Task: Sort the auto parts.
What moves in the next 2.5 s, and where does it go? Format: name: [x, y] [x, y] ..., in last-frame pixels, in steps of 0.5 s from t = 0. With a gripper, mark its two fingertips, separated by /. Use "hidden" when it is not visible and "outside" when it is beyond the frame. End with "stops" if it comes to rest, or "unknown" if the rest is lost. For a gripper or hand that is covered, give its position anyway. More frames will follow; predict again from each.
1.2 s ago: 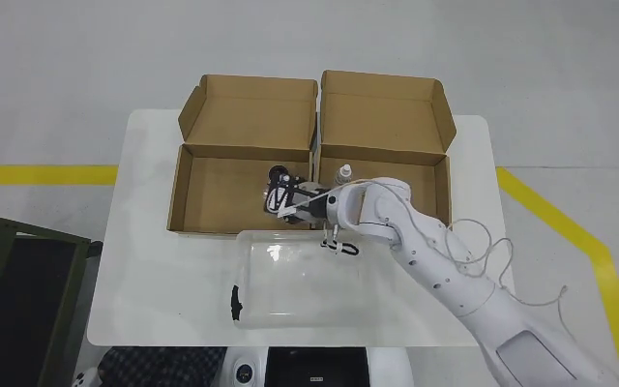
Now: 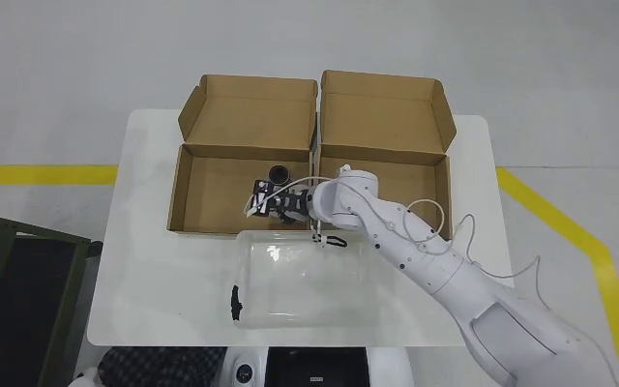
robot gripper: [279, 195]/[276, 216] [280, 190]/[275, 213] [282, 184]/[274, 211] [283, 178]/[273, 209] [361, 178]/[332, 217] [439, 178]/[390, 226]

